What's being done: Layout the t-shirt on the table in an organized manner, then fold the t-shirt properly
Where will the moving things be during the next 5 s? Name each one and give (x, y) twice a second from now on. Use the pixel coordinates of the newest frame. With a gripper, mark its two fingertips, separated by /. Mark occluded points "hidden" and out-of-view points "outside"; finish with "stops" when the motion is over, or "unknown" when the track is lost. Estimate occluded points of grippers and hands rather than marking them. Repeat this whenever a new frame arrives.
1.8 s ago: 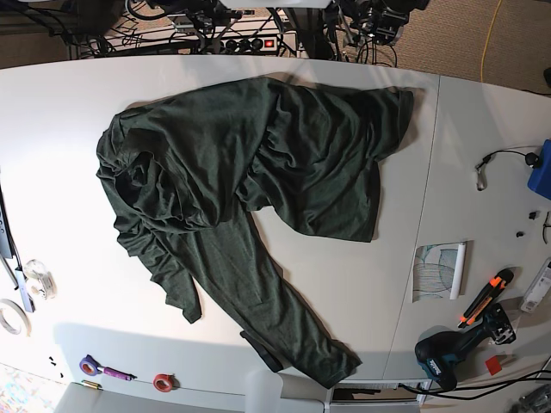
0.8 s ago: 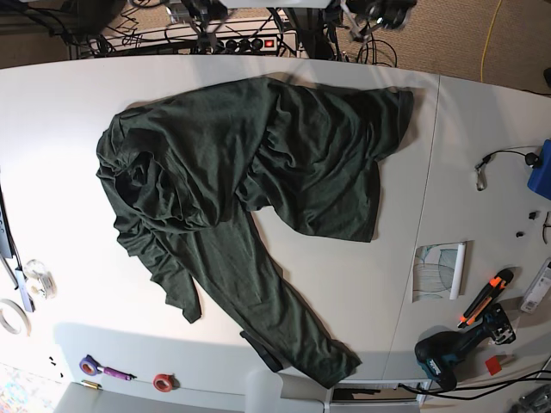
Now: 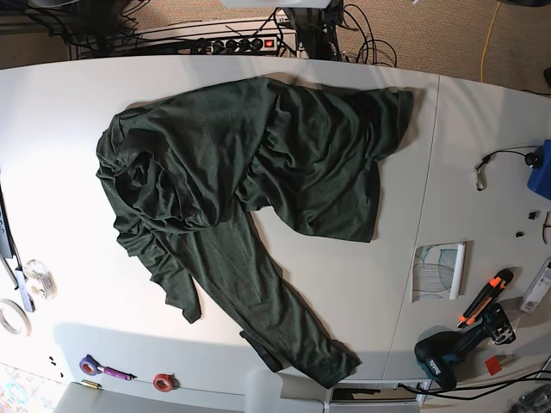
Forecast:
dark green long-sleeved t-shirt: (246, 193) (246, 193) (246, 193) (246, 193) (246, 193) (246, 193) (246, 194) (246, 196) (245, 195) (241, 184) (238, 177)
robot's left gripper: outside outside (410, 79)/(406, 75) (420, 153)/(415, 149) (422, 186)/(417, 183) (414, 195)/(395, 184) (394, 180)/(376, 167) (396, 181)/(378, 169) (396, 183)/(378, 171) (396, 183)/(378, 171) (395, 190)/(377, 179)
robot's right gripper: outside outside (120, 40)/(120, 40) (104, 138)/(104, 138) (103, 151)/(103, 151) (181, 164)/(152, 173) (227, 196)/(201, 201) (207, 206)/(205, 206) (158, 208)/(156, 208) (124, 123)/(122, 124) (112, 118)/(110, 118)

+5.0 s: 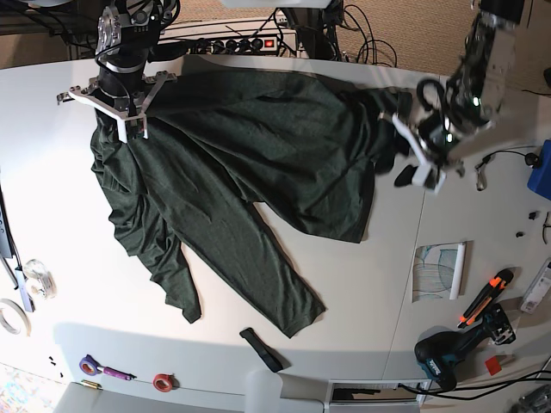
dark green long-sleeved t-shirt: (238, 177) (238, 177) (244, 201) (251, 205) (251, 197) (252, 187) (252, 182) (258, 192) (264, 201) (262, 202) (259, 202)
robot's left gripper: (395, 190)/(377, 179) (304, 188)/(304, 188) (370, 247)/(369, 247) (388, 253)/(388, 253) (387, 254)/(387, 253) (389, 260)/(374, 248) (376, 255)/(369, 250) (370, 252)/(370, 251) (369, 247)/(368, 246) (368, 246)/(367, 246) (371, 249)/(364, 243)
robot's right gripper: (112, 118)/(110, 118) (117, 117)/(115, 118) (121, 136)/(119, 137) (174, 139)/(172, 139) (191, 80)/(189, 80) (212, 86)/(188, 91) (113, 170)/(113, 170) (143, 186)/(143, 186) (151, 255)/(150, 255) (187, 331)/(171, 326) (261, 299)/(235, 303)

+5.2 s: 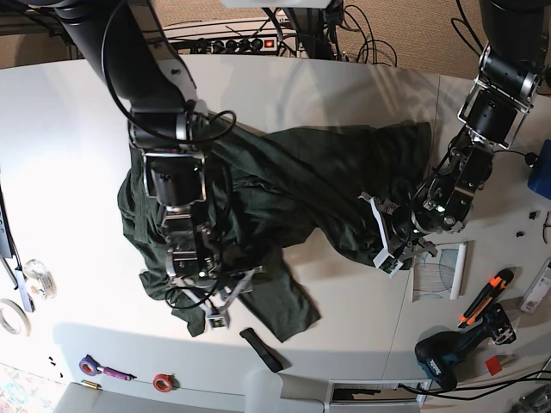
dark green long-sleeved t-shirt: (258, 202) (257, 201) (255, 196) (260, 190) (259, 188) (260, 185) (261, 183) stops
robot's left gripper: (371, 249)/(364, 243) (359, 249)/(352, 244) (360, 251)/(353, 245) (362, 252)/(355, 246) (370, 267)/(363, 262) (369, 284)/(362, 278) (370, 279)/(362, 274) (371, 282)/(358, 272) stops
robot's right gripper: (250, 278)/(225, 281) (229, 281)/(228, 281) (226, 325)/(224, 325) (287, 218)/(286, 219) (310, 161)/(308, 162) (343, 115)/(342, 117) (365, 122)/(364, 123) (373, 115)/(360, 131) (260, 199)/(234, 205) (198, 194)/(177, 193) (191, 185)/(189, 185)

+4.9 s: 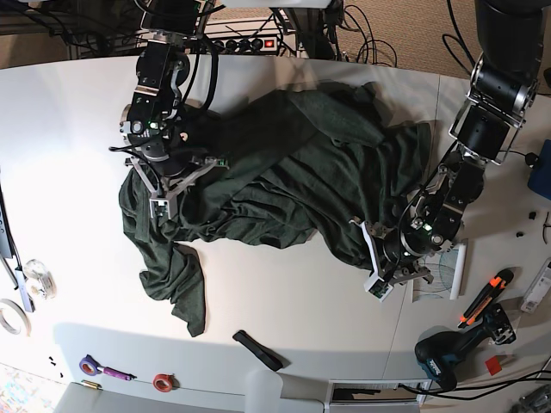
dark green long-sleeved t-shirt: (263, 179) (261, 182) (254, 174) (253, 169) (254, 169) (255, 170) (255, 170) (255, 170) (253, 168) stops
robot's left gripper: (370, 280)/(357, 271) (370, 282)/(356, 272) (369, 282)/(356, 272) (361, 277)/(345, 264) (328, 245)/(328, 245) (404, 253)/(404, 253) (401, 271)/(382, 258) (384, 248)/(380, 245) (375, 208)/(375, 207) (382, 157)/(381, 156) (392, 204)/(391, 203)
robot's right gripper: (197, 182)/(195, 182) (171, 163)/(168, 163) (187, 68)/(185, 68) (186, 154)/(159, 157) (159, 148)/(159, 148) (140, 135)/(140, 135) stops

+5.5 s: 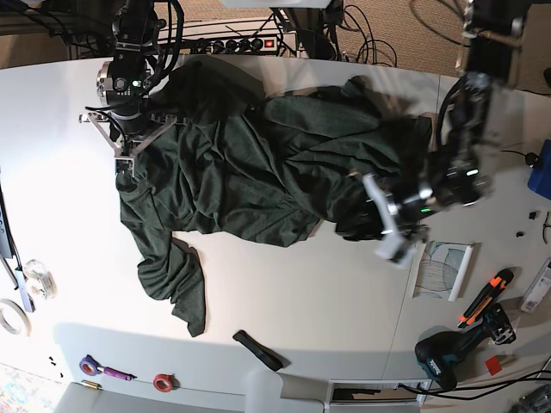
dark green long-sleeved t-shirt: (253, 168) (254, 169) (254, 171) (255, 172) (256, 172) (256, 172) (257, 172) (257, 178) (259, 197) (258, 200) (255, 201)
robot's left gripper: (351, 242)/(344, 237) (296, 233)/(295, 232) (289, 227)/(288, 226) (336, 300)/(335, 299) (321, 299)/(311, 293) (324, 246)/(313, 234) (343, 259)/(329, 248) (321, 252)/(320, 251) (348, 326)/(346, 325) (371, 328)/(347, 312) (382, 272)/(362, 259)
robot's right gripper: (140, 137)/(140, 137) (142, 126)/(141, 126) (123, 127)/(123, 127) (121, 126)/(120, 126) (101, 127)/(100, 127) (109, 188)/(93, 186) (162, 210)/(149, 209) (149, 210)/(136, 208) (139, 212)/(128, 210) (137, 214)/(126, 212) (171, 227)/(159, 227)

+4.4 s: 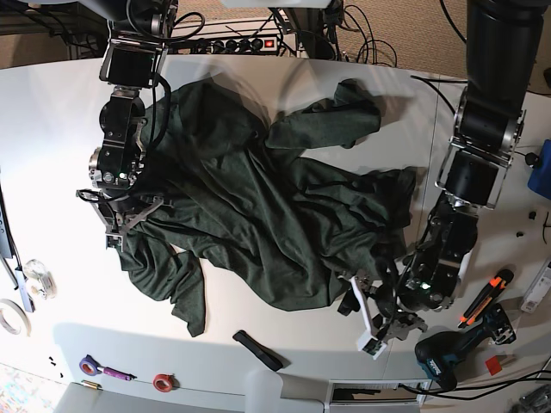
dark green long-sleeved t-shirt: (259, 200) (256, 200) (251, 201) (250, 200) (248, 200) (247, 200) (245, 199) (244, 197) (240, 192) (236, 186) (234, 183)
robot's left gripper: (367, 333)/(342, 318) (393, 279)/(373, 266) (362, 269)/(360, 268) (367, 222)/(366, 220) (415, 262)/(404, 252) (425, 234)/(405, 214) (390, 203)/(373, 188) (395, 203)/(381, 189) (404, 185)/(403, 184) (444, 192)/(443, 191) (459, 158)/(451, 150)
robot's right gripper: (138, 212)/(127, 210) (149, 241)/(137, 241) (185, 190)/(174, 190) (173, 190)/(162, 190) (156, 187)/(145, 187) (153, 228)/(141, 228) (197, 174)/(186, 175) (198, 146)/(187, 148) (189, 145)/(178, 147) (150, 145)/(139, 147) (148, 145)/(137, 146)

